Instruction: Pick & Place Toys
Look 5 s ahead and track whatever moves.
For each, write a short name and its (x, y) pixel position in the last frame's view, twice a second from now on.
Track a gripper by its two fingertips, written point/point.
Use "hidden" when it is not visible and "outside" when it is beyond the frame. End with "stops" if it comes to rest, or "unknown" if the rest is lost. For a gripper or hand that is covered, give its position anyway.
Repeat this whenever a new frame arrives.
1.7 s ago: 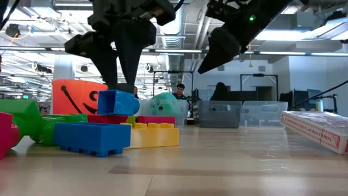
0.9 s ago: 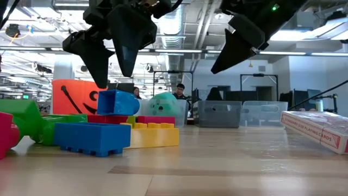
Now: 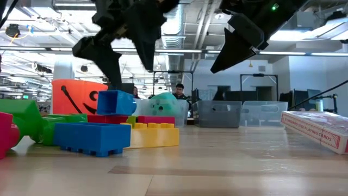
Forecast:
small blue toy block: (116, 103) (116, 103) (116, 103) (115, 102) (119, 90) (132, 60) (145, 30) (150, 30) (148, 49) (144, 67) (136, 77)
robot's left gripper: (119, 87)/(147, 70) (104, 89)/(130, 78) (106, 99)/(132, 91) (101, 114)/(125, 110) (105, 112)/(115, 109) (138, 53)/(145, 47) (149, 22)/(156, 20) (150, 32)/(155, 32) (146, 68)/(151, 70) (144, 77)/(149, 77) (133, 80)/(138, 80)
robot's right gripper: (213, 71)/(222, 68) (213, 71)/(222, 68) (213, 71)/(222, 68) (213, 71)/(222, 68) (212, 70)/(222, 69) (211, 47)/(222, 58) (222, 7)/(236, 25) (194, 17)/(215, 23) (175, 16)/(194, 25) (179, 32)/(193, 41) (176, 41)/(188, 50)

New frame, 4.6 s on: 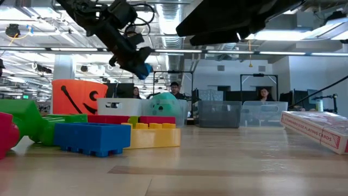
small blue toy block: (144, 71) (135, 78) (129, 83) hidden hidden hidden hidden hidden hidden hidden hidden
green toy block: (16, 121) (16, 121) (16, 121) (16, 121) (16, 121) (16, 121) (16, 121) (16, 121) (16, 120) (11, 117) (9, 100)
robot's left gripper: (143, 75)/(147, 75) (131, 83)/(136, 83) (130, 88)/(139, 87) (159, 53)/(160, 38) (135, 35)/(123, 19) (99, 78)/(73, 65) (42, 82)/outside (16, 103)/outside outside outside outside
robot's right gripper: (179, 34)/(191, 44) (174, 43)/(187, 52) (169, 49)/(181, 58) (170, 49)/(181, 58) (176, 60)/(185, 66) (180, 70)/(188, 74) stops

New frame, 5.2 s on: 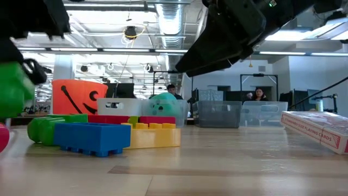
green toy block: (9, 90) (99, 3) (119, 36) (132, 66) hidden hidden hidden hidden hidden hidden hidden
green toy block: (58, 129) (58, 129) (58, 129) (58, 129) (58, 129) (58, 129) (58, 129) (58, 129) (58, 129) (75, 108) (92, 86)
robot's left gripper: outside outside (127, 38)/(127, 38) (129, 71)/(130, 71) (136, 76)/(139, 75) (151, 44)/(149, 34) (109, 37)/(98, 22) (99, 90)/(74, 82) (88, 109)/(49, 102) (77, 123)/(37, 119) (69, 130)/(39, 128)
robot's right gripper: (179, 69)/(188, 75) (177, 70)/(187, 76) (176, 70)/(186, 77) (174, 68)/(185, 76) (174, 68)/(185, 76) (173, 66)/(184, 75) (173, 66)/(184, 74) (169, 67)/(181, 74) stops

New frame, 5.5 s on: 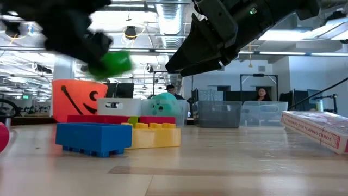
green toy block: (110, 65) (113, 80) (116, 94) (118, 106) (118, 106) (118, 106) (118, 106) (118, 106) (118, 106) (118, 106) hidden
long red toy brick: (98, 126) (98, 126) (98, 126) (98, 126) (98, 126) (97, 126) (91, 121) (87, 126) (82, 127) (84, 126) (91, 116)
robot's left gripper: (120, 72)/(111, 70) (129, 46)/(136, 46) (132, 61)/(140, 60) (139, 57)/(133, 40) (120, 90)/(102, 87) (112, 111)/(93, 113) (99, 117)/(76, 115) (91, 118)/(67, 114) (81, 124)/(56, 121) (77, 134)/(56, 134) (82, 131)/(67, 131)

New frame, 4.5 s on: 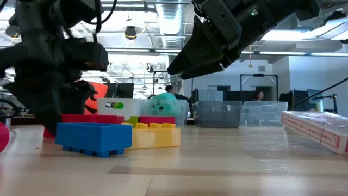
long red toy brick: (84, 126) (91, 116) (120, 70) (128, 53) hidden hidden hidden hidden hidden hidden hidden
robot's left gripper: (77, 134)/(56, 134) (82, 131)/(67, 131) (110, 85)/(103, 79) (118, 55)/(128, 58) (116, 69)/(128, 72) (137, 69)/(144, 58) (150, 39)/(147, 15) (146, 23)/outside (161, 44)/(156, 17) (167, 43)/(160, 23) (170, 41)/(163, 27)
robot's right gripper: (171, 72)/(182, 78) (171, 72)/(183, 78) (171, 73)/(183, 79) (171, 72)/(183, 78) (170, 72)/(182, 78) (170, 71)/(182, 78) (169, 69)/(181, 76) (168, 68)/(181, 76) (168, 69)/(181, 76) (162, 70)/(178, 77) (153, 61)/(171, 72)

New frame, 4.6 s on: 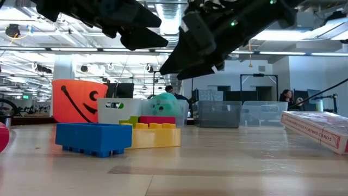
robot's left gripper: (167, 43)/(161, 25) (169, 41)/(163, 26) (166, 46)/(161, 19) (168, 39)/(156, 12) (152, 62)/(133, 43) (97, 66)/(69, 29) (34, 73)/outside outside outside outside outside
robot's right gripper: (162, 72)/(178, 79) (149, 57)/(168, 70) (140, 28)/(158, 52) (197, 20)/(211, 42) (208, 64)/(224, 77) (193, 90)/(211, 89) (175, 90)/(194, 86) (169, 95)/(188, 92) (169, 92)/(187, 90) (169, 91)/(187, 90) (168, 89)/(186, 89)

